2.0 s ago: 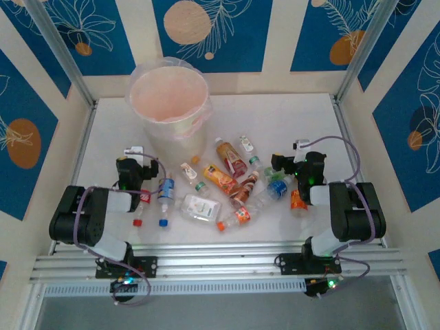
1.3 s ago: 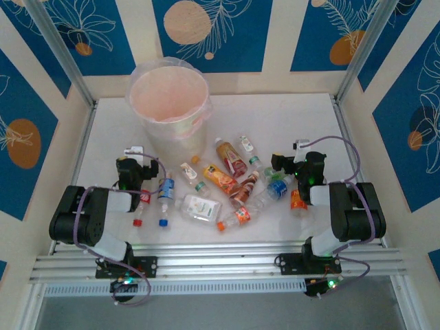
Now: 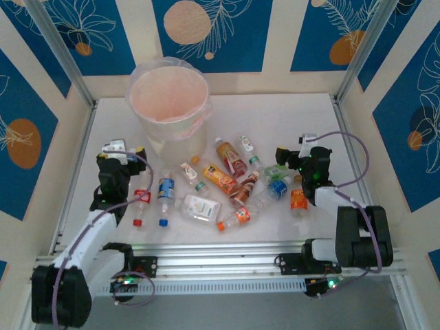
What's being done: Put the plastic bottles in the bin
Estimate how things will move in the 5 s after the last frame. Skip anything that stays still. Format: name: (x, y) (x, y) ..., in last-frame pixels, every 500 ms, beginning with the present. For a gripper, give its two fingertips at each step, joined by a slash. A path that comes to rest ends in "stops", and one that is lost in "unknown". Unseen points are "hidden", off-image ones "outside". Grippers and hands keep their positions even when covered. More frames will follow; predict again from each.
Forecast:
clear bottle with blue label and white cap: hidden (131, 170) (131, 170) (131, 170) (131, 170) (129, 168) (125, 166) (116, 152) (124, 129) (146, 107) (168, 84)
robot's left gripper: (110, 152)/(137, 149) (94, 150)/(122, 141) (100, 160)/(128, 156) (107, 167)/(133, 163) (111, 175)/(131, 169) (118, 178)/(135, 171) (117, 176)/(132, 169) (114, 168)/(127, 162) (94, 127)/(108, 120) (133, 71)/(148, 68) (163, 84)/(177, 84)
robot's right gripper: (281, 147)/(304, 147) (293, 139)/(318, 143) (295, 147)/(320, 155) (291, 149)/(316, 156) (288, 151)/(313, 158) (287, 150)/(312, 157) (286, 152)/(312, 158) stops

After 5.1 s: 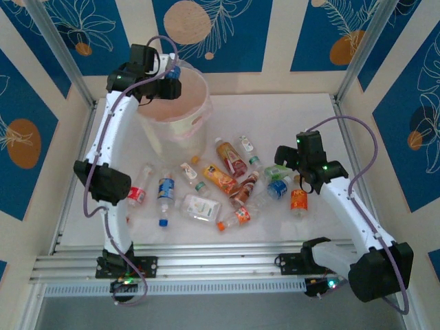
clear bottle with red label and red cap: (137, 192) (137, 192) (137, 192) (137, 192) (137, 192) (137, 192) (137, 192) (137, 192) (135, 191) (132, 190) (124, 176)
robot's left gripper: (164, 89)/(178, 90) (167, 105)/(180, 108) (167, 112)/(181, 116) (164, 110)/(183, 116) (146, 76)/(174, 82) (111, 124)/(142, 125) (113, 172)/(140, 169) (124, 184)/(148, 178) (125, 186)/(143, 180) (124, 187)/(137, 181) (115, 174)/(126, 168)
robot's right gripper: (283, 154)/(308, 160) (282, 153)/(307, 159) (288, 154)/(314, 162) (296, 158)/(321, 169) (296, 155)/(321, 166) (297, 154)/(321, 165) (296, 155)/(321, 167) stops

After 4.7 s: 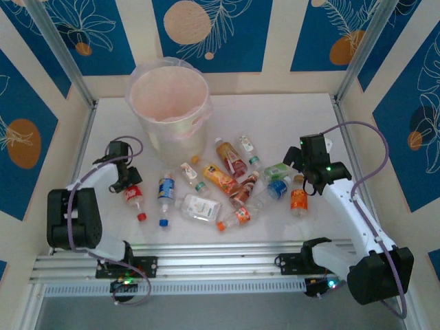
clear bottle with red label and red cap: (131, 190) (118, 167) (107, 137) (123, 76) (154, 51) (165, 67) (170, 88) (173, 99) (176, 105) (180, 109) (184, 107)
robot's left gripper: (124, 186)/(135, 181) (108, 165)/(120, 159) (95, 126)/(107, 121) (114, 62)/(127, 61) (152, 30)/(166, 34) (170, 58)/(181, 64) (173, 72)/(183, 79) (174, 90)/(185, 97) (173, 94)/(184, 103) (168, 86)/(184, 97) (143, 56)/(171, 66)

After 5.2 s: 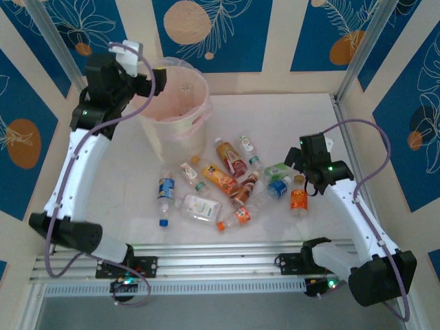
clear bottle with blue label and blue cap: (166, 195) (166, 195) (166, 195) (166, 195) (164, 195) (155, 197) (153, 196) (148, 186) (144, 156) (142, 114) (139, 72)
robot's left gripper: (131, 63)/(161, 70) (118, 113)/(147, 111) (125, 164)/(150, 158) (144, 188)/(164, 181) (151, 192)/(171, 188) (144, 193)/(164, 189) (144, 196)/(161, 191) (141, 191)/(154, 187) (122, 163)/(137, 157) (112, 124)/(129, 119) (132, 68)/(151, 68)
robot's right gripper: (295, 157)/(321, 167) (295, 157)/(320, 167) (294, 156)/(320, 167) (290, 157)/(315, 167) (285, 158)/(310, 166) (283, 159)/(308, 167) (283, 158)/(308, 166) (283, 158)/(308, 166) (283, 158)/(308, 166) (283, 155)/(308, 164) (284, 154)/(309, 163)

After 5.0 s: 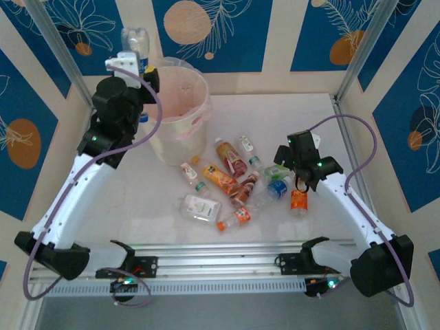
clear bottle with red label and red cap: (184, 106) (184, 106) (184, 106) (184, 106) hidden hidden hidden hidden hidden (179, 113) (179, 113)
clear bottle with blue label and blue cap: (139, 72) (157, 67) (174, 72) (175, 89) (176, 99) (173, 107) (170, 110) (170, 109) stops
robot's left gripper: (132, 68)/(150, 68) (167, 48)/(184, 54) (169, 66)/(183, 73) (170, 82)/(181, 90) (170, 94)/(179, 103) (167, 101)/(176, 112) (165, 100)/(178, 115) (159, 90)/(177, 107) (140, 62)/(168, 76) (131, 87)/(161, 87) (144, 151)/(170, 142)

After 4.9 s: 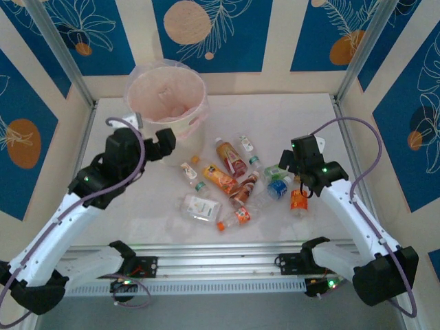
square clear bottle with white label: (199, 208) (199, 208) (199, 208) (197, 208) (189, 210) (181, 210) (174, 204) (168, 200) stops
robot's left gripper: (141, 139)/(168, 132) (156, 190)/(180, 180) (166, 215)/(189, 207) (171, 218)/(192, 209) (167, 225)/(187, 214) (164, 224)/(182, 210) (155, 203)/(173, 187) (147, 199)/(166, 183) (147, 199)/(168, 183) (153, 204)/(172, 186) (155, 206)/(173, 188)
robot's right gripper: (289, 158)/(316, 166) (270, 170)/(288, 171) (235, 197)/(240, 195) (224, 210)/(226, 208) (217, 209)/(219, 207) (203, 207)/(205, 206) (199, 206)/(201, 205) (192, 203)/(194, 201) (196, 196)/(203, 193) (214, 182)/(237, 176) (217, 186)/(240, 180)

